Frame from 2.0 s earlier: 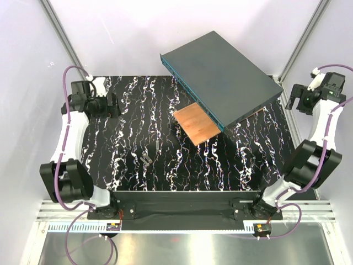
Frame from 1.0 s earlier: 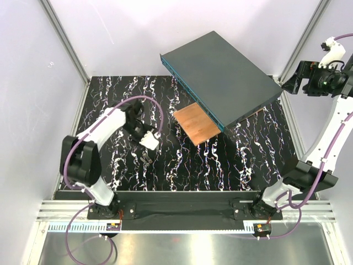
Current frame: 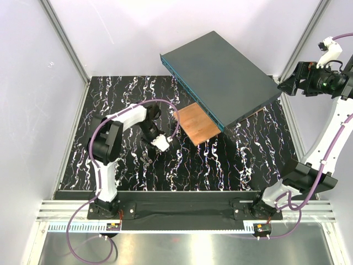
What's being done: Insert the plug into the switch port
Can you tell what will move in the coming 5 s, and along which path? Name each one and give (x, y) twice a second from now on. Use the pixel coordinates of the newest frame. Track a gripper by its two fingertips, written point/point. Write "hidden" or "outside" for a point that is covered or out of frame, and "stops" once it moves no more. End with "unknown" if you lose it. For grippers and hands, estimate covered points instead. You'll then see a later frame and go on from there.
small silver plug module: hidden hidden (152, 144) (150, 139) (154, 143) (153, 144) hidden hidden (147, 143) (147, 141) (148, 137)
robot's left gripper: (158, 144)/(153, 148) (154, 147)/(152, 148) (147, 144)/(146, 146) (147, 145)/(148, 146) (152, 149)/(152, 149) (152, 150)/(152, 151) (151, 149)/(152, 152) (130, 134)/(135, 147) (128, 144)/(130, 157) (135, 142)/(137, 154) (138, 133)/(140, 142)
robot's right gripper: (279, 86)/(298, 85) (279, 85)/(299, 82) (237, 85)/(253, 72) (181, 123)/(181, 99) (169, 148)/(160, 132) (160, 147)/(153, 137) (156, 141)/(156, 141) (155, 140)/(155, 140) (155, 144)/(155, 144) (151, 145)/(151, 145) (152, 143)/(152, 142)

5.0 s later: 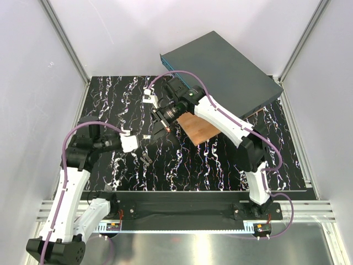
small silver plug module: (148, 137) (148, 137) (148, 137) (147, 133) (144, 110) (154, 91) (166, 83) (171, 82) (174, 83) stops
robot's left gripper: (138, 133)/(140, 142) (144, 133)/(145, 143) (149, 136)/(149, 142) (148, 138)/(149, 141) (141, 118)/(142, 120) (146, 84)/(147, 86) (164, 89)/(165, 91) (168, 86)/(170, 87) (170, 87)/(171, 89) (173, 88)/(174, 90) (173, 86)/(174, 88)
robot's right gripper: (152, 143)/(152, 142) (151, 143)/(151, 143) (151, 144)/(151, 144) (148, 142)/(153, 138) (160, 108)/(169, 98) (200, 78)/(216, 68) (213, 81)/(230, 73) (212, 86)/(228, 79) (236, 77)/(253, 76) (253, 76)/(271, 80) (253, 76)/(272, 79)

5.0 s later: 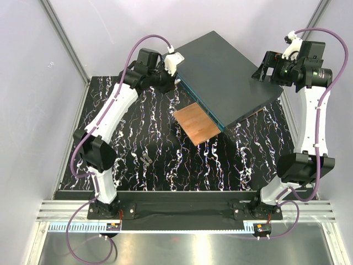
robot's left gripper: (173, 86)/(174, 88) (173, 87)/(174, 89) (173, 87)/(174, 89) (172, 86)/(174, 88) (172, 86)/(174, 88) (173, 87)/(174, 88) (173, 86)/(175, 88) (173, 86)/(175, 87) (176, 85)/(177, 86) (180, 82)/(182, 84) (174, 79)/(180, 85)

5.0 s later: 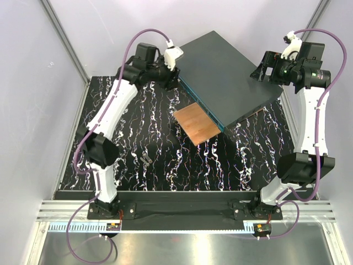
robot's left gripper: (173, 79)/(178, 85) (166, 87)/(167, 88) (172, 83)/(172, 83) (174, 84)/(174, 84) (178, 82)/(178, 82) (179, 83)/(179, 83) (181, 85)/(181, 85) (181, 88)/(182, 88) (146, 105)/(149, 112) (149, 144)/(148, 149) (152, 150)/(149, 154)
robot's right gripper: (251, 75)/(269, 78) (251, 75)/(269, 78) (252, 75)/(270, 78) (256, 73)/(272, 77) (254, 74)/(265, 77) (254, 74)/(265, 76) (255, 73)/(265, 75) (261, 76)/(273, 79) (259, 74)/(275, 78) (240, 84)/(255, 84) (240, 84)/(255, 84)

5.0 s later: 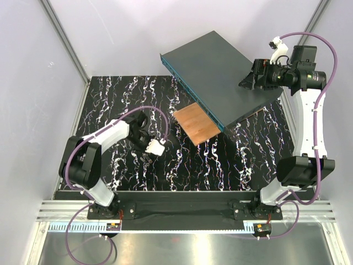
small silver plug module: (148, 158) (148, 158) hidden hidden hidden hidden hidden hidden hidden (156, 116) (155, 116)
robot's left gripper: (152, 150)/(149, 154) (150, 152)/(148, 157) (150, 153)/(147, 157) (148, 158)/(145, 162) (148, 158)/(147, 159) (149, 122)/(149, 123) (152, 115)/(153, 117) (154, 114)/(155, 116) (155, 115)/(155, 116) (143, 111)/(147, 118) (149, 116)/(152, 125)
robot's right gripper: (240, 84)/(255, 84) (241, 84)/(256, 83) (241, 85)/(257, 83) (241, 85)/(257, 83) (241, 84)/(256, 83) (224, 86)/(230, 84) (167, 107)/(171, 105) (158, 114)/(163, 112) (157, 116)/(158, 116) (158, 117)/(159, 117) (158, 118)/(158, 118)

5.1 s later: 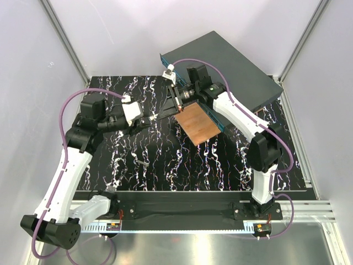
small silver plug module: (155, 116) (154, 116) (154, 115) (154, 108) (156, 98) (159, 90) (164, 87) (170, 81) (170, 77) (173, 83) (176, 87)
robot's left gripper: (149, 116)/(152, 125) (150, 116)/(152, 121) (151, 117)/(152, 119) (149, 111)/(150, 113) (152, 94)/(153, 96) (154, 92)/(156, 94) (161, 88)/(163, 90) (166, 84)/(167, 85) (165, 80)/(166, 81) (167, 85)/(168, 86) (172, 90)/(173, 92)
robot's right gripper: (158, 118)/(158, 118) (157, 117)/(157, 117) (156, 117)/(157, 117) (171, 85)/(177, 83) (248, 70)/(262, 72) (272, 92)/(276, 107) (266, 86)/(265, 98) stops

